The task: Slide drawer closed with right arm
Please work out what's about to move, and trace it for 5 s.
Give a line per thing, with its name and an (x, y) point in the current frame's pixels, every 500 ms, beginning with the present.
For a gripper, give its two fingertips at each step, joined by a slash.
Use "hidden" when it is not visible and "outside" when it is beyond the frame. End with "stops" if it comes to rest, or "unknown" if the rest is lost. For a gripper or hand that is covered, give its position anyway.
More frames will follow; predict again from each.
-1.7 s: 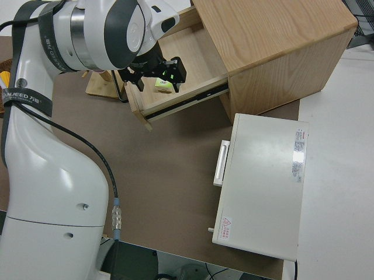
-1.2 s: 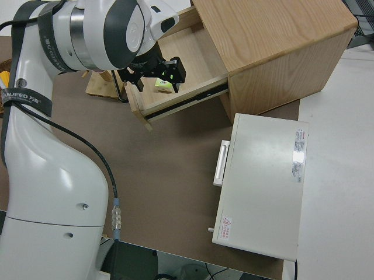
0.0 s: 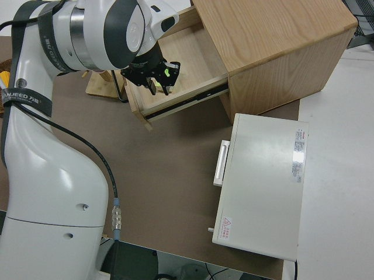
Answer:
wooden drawer with black handle: (169, 69) (169, 69) (169, 69) (169, 69) (169, 69) (169, 69) (169, 69) (169, 69) (171, 68) (179, 65) (191, 60)
small green carton: (166, 79) (166, 79) (166, 79) (166, 79) (166, 79) (166, 79) (166, 79) (166, 79) (167, 78) (176, 75) (188, 70)
black robot gripper: (154, 94)/(167, 94) (156, 95)/(162, 95) (136, 95)/(140, 95) (106, 95)/(109, 93) (87, 96)/(91, 94) (81, 100)/(84, 97) (86, 98)/(90, 95) (99, 94)/(103, 91) (112, 88)/(116, 85) (123, 84)/(126, 81) (136, 81)/(139, 78)

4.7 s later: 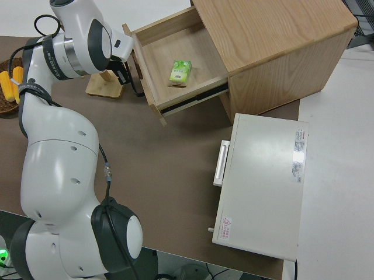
wooden drawer with black handle: (183, 64) (198, 58) (212, 52) (226, 46) (239, 41) (250, 36) stops
small green carton: (181, 73) (195, 67) (209, 62) (221, 58) hidden hidden hidden hidden hidden hidden hidden
black robot gripper: (128, 82)/(131, 79) (144, 79)/(147, 76) (160, 76)/(163, 74) (176, 74)/(179, 71) (193, 73)/(196, 70) (208, 73)/(211, 69) (199, 71)/(202, 68) (191, 69)/(194, 66) (180, 68)/(183, 65) (157, 69)/(160, 66) (133, 71)/(136, 68)

